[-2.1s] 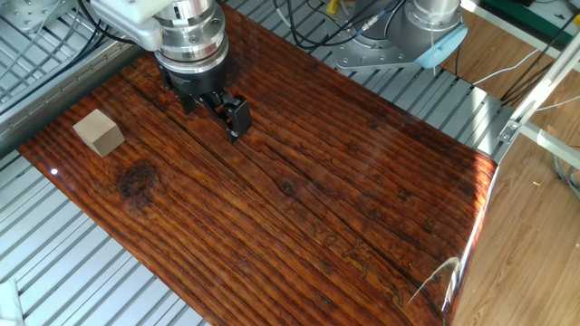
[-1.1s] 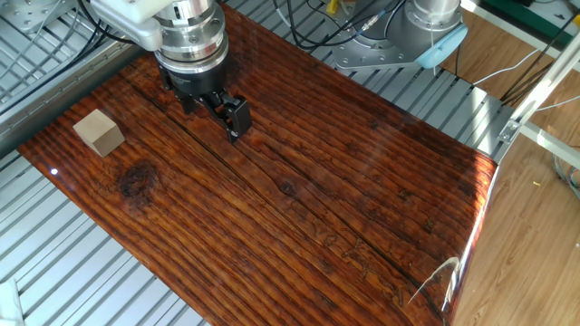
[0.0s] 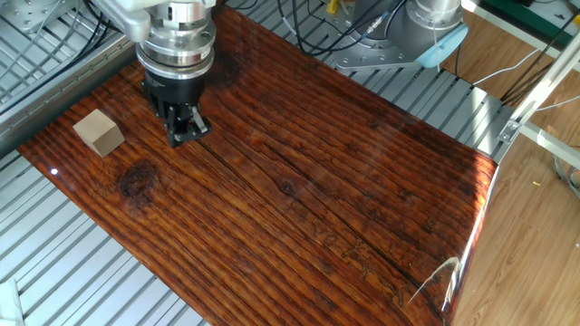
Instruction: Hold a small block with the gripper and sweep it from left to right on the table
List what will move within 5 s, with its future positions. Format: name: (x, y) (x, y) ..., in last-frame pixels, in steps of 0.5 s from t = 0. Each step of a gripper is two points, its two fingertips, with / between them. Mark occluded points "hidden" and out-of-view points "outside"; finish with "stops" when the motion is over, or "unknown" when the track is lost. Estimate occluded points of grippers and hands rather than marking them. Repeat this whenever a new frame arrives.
gripper: (174, 139)/(174, 138) (184, 138)/(184, 138) (195, 142)/(194, 142) (197, 146)/(196, 146) (189, 145)/(189, 145) (185, 144)/(185, 144) (188, 146)/(187, 146) (193, 149)/(192, 149) (189, 150)/(189, 150) (207, 153)/(206, 152) (198, 155)/(198, 155)

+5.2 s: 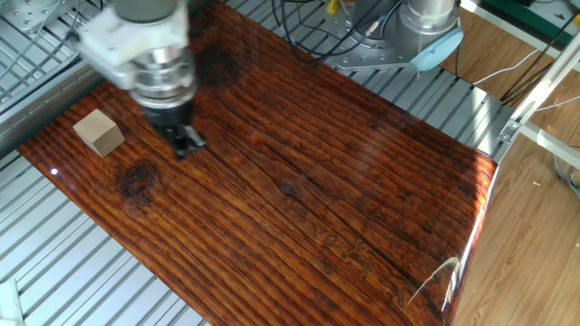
gripper: (184, 155)/(184, 154) (136, 144)/(136, 144) (123, 139)/(122, 139) (124, 146)/(124, 146) (112, 134)/(105, 126) (102, 130)/(83, 116) (99, 127)/(68, 106) (92, 136)/(62, 116) (95, 144)/(67, 124) (102, 145)/(74, 125) (107, 144)/(81, 126)

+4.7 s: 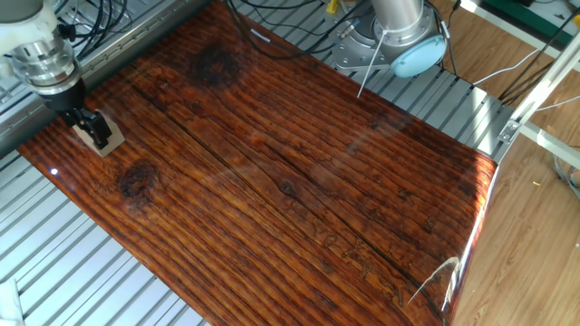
gripper: (103, 145)/(76, 126) (108, 144)/(82, 126) (111, 142)/(85, 124) (112, 141)/(86, 124) (113, 140)/(87, 123) (113, 140)/(87, 123) (113, 141)/(88, 124) (115, 141)/(90, 124) (115, 141)/(91, 124) stops

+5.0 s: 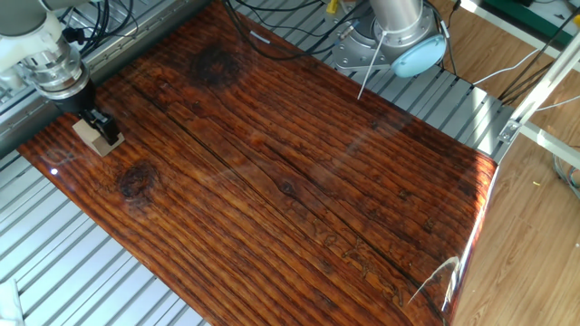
gripper: (114, 141)/(95, 126) (111, 138)/(101, 129) (106, 130)/(105, 130) (107, 132)/(106, 132) (105, 133)/(105, 132) stops

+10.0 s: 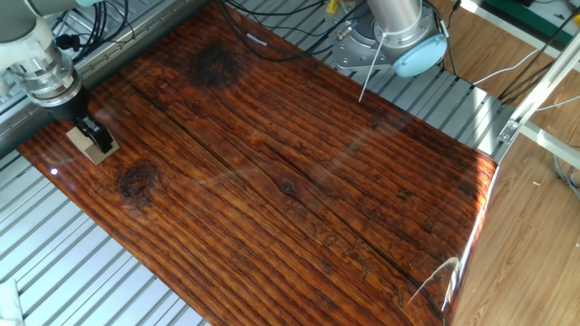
small wooden block: (92, 141) (92, 142) (93, 143) (93, 143) (94, 145) (95, 146) (97, 148) (98, 148) (99, 149) (102, 152) (102, 153)
gripper: (100, 143)/(99, 143) (101, 144)/(100, 144) (101, 146)/(101, 145) (102, 147)/(102, 146) (103, 148)/(103, 148) (104, 150)/(103, 149) (105, 149)/(105, 149) (106, 150)/(106, 150) (107, 151)/(107, 151) stops

